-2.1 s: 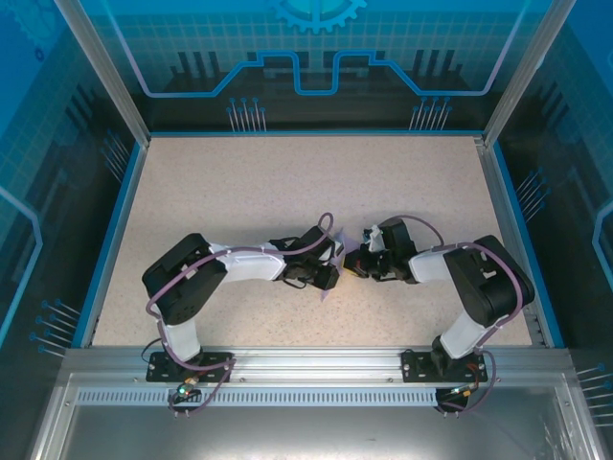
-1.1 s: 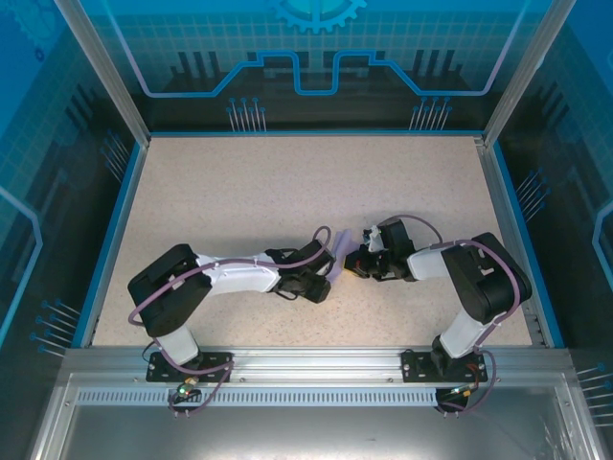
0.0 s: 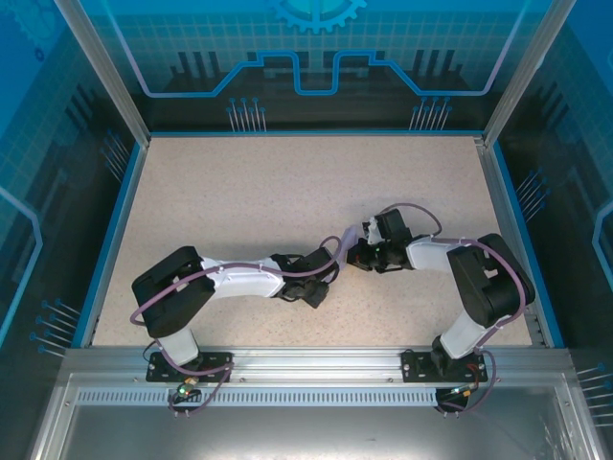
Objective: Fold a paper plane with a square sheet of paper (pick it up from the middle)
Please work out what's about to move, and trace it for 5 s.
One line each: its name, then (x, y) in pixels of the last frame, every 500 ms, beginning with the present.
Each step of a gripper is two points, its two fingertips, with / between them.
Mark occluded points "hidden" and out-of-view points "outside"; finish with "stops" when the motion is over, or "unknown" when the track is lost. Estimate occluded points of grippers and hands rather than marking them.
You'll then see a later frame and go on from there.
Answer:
purple paper plane: (345, 251) (345, 250) (342, 249) (342, 248) (342, 246) (342, 245) (342, 245) (342, 244) (339, 244) (335, 242) (333, 241)
robot's left gripper: (312, 287)/(318, 292) (312, 288)/(319, 293) (317, 268)/(322, 271) (323, 280)/(326, 281) (322, 281)/(325, 283) (322, 281)/(325, 283) (322, 280)/(325, 281) (323, 278)/(326, 279) (323, 278)/(326, 279) (322, 277)/(326, 278) (322, 269)/(325, 270)
robot's right gripper: (347, 261)/(347, 261) (347, 261)/(347, 261) (346, 260)/(346, 260) (346, 260)/(346, 260) (345, 260)/(345, 260) (344, 259)/(344, 259) (345, 258)/(346, 259) (348, 255)/(351, 256) (332, 262)/(333, 263) (330, 261)/(330, 261) (327, 259)/(327, 259)

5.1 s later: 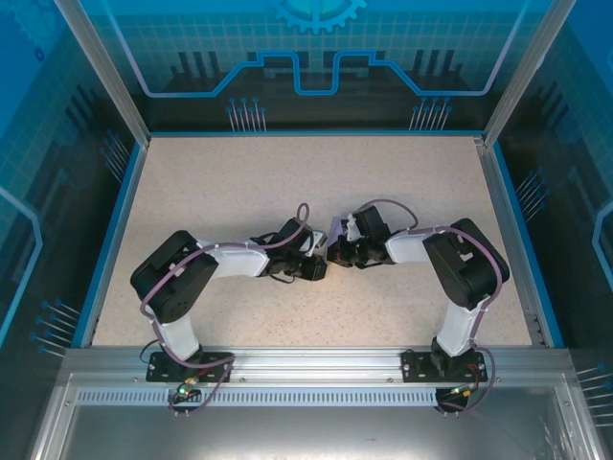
robot's left gripper: (321, 272)/(324, 272) (321, 273)/(324, 274) (313, 281)/(316, 282) (325, 265)/(328, 266) (323, 273)/(326, 274) (322, 273)/(324, 274) (322, 273)/(324, 274) (322, 273)/(324, 273) (322, 273)/(324, 274) (319, 271)/(321, 272) (327, 265)/(329, 265)
robot's right gripper: (327, 259)/(327, 259) (329, 259)/(329, 259) (329, 259)/(329, 259) (329, 258)/(329, 258) (330, 259)/(330, 259) (333, 257)/(335, 257) (331, 244)/(332, 245) stops

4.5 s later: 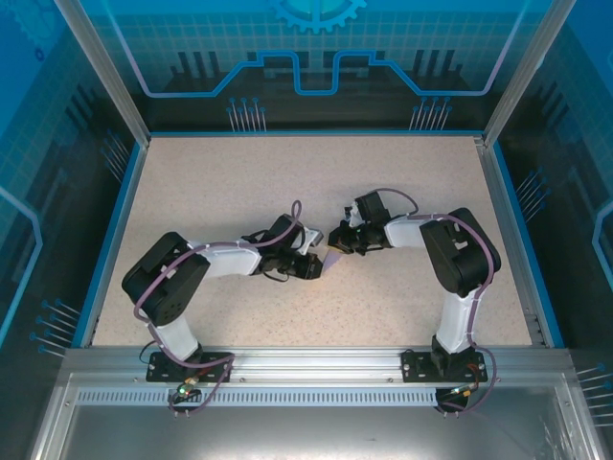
robot's left gripper: (319, 271)/(321, 272) (327, 265)/(329, 265) (327, 266)/(328, 266) (325, 265)/(326, 266) (323, 265)/(324, 266) (319, 270)/(320, 270) (316, 270)/(323, 272) (314, 248)/(326, 252) (314, 255)/(325, 259) (316, 256)/(318, 257) (314, 256)/(316, 257)
robot's right gripper: (329, 245)/(330, 245) (329, 244)/(330, 245) (331, 242)/(332, 243) (334, 236)/(335, 237) (338, 227)/(339, 228) (345, 216)/(347, 217) (361, 198)/(363, 200) (364, 219)/(371, 224) (359, 239)/(367, 243) (344, 248)/(353, 253) (326, 255)/(336, 262)

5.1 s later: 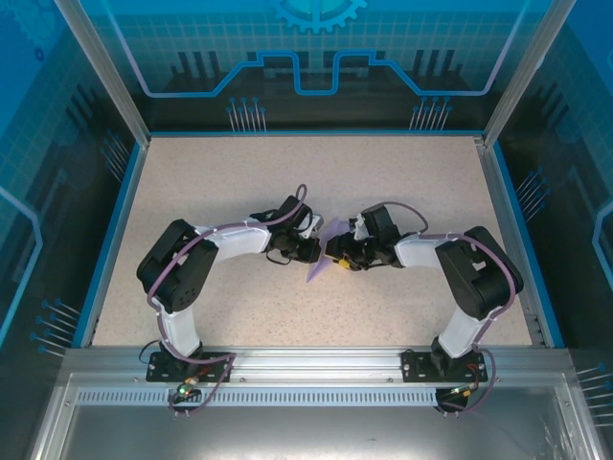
purple paper plane: (328, 245) (327, 246) (325, 245) (325, 246) (327, 252) (325, 260) (307, 275) (314, 274) (326, 269) (336, 264) (336, 264)
robot's left gripper: (315, 257)/(316, 257) (313, 258)/(315, 259) (314, 257)/(316, 257) (313, 257)/(316, 257) (304, 248)/(317, 248) (265, 242)/(287, 239) (250, 251)/(274, 245) (246, 248)/(273, 242) (244, 242)/(271, 236) (251, 246)/(279, 241) (205, 221)/(239, 218)
robot's right gripper: (325, 253)/(334, 260) (321, 252)/(330, 258) (321, 253)/(328, 257) (322, 257)/(325, 258) (332, 249)/(332, 249) (328, 271)/(329, 270) (308, 282)/(313, 280) (311, 266)/(324, 261) (317, 271)/(329, 267) (326, 260)/(338, 257) (375, 226)/(406, 219)

